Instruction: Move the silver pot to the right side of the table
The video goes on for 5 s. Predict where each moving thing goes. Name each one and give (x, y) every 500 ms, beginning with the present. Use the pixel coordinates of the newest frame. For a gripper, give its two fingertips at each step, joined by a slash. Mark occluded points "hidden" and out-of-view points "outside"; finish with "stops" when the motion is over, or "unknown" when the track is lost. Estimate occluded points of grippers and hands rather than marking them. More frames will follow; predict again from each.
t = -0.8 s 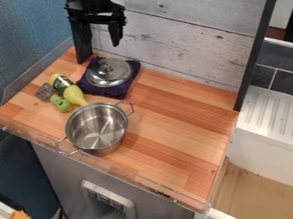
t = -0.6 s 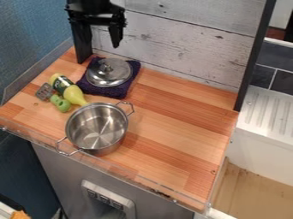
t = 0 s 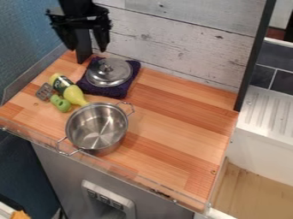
silver pot: (96, 128) (96, 128) (96, 128) (96, 128) (103, 131) (99, 122) (123, 98) (161, 96) (185, 101) (198, 103) (206, 104)
black gripper: (72, 50)/(103, 52) (53, 87)/(83, 92) (51, 110)/(79, 117) (60, 124)/(82, 131) (76, 134)/(80, 134) (73, 121)/(78, 122) (91, 100)/(96, 101) (129, 101)/(134, 101) (155, 106)/(162, 105) (168, 108)/(174, 107) (175, 110)/(182, 109)

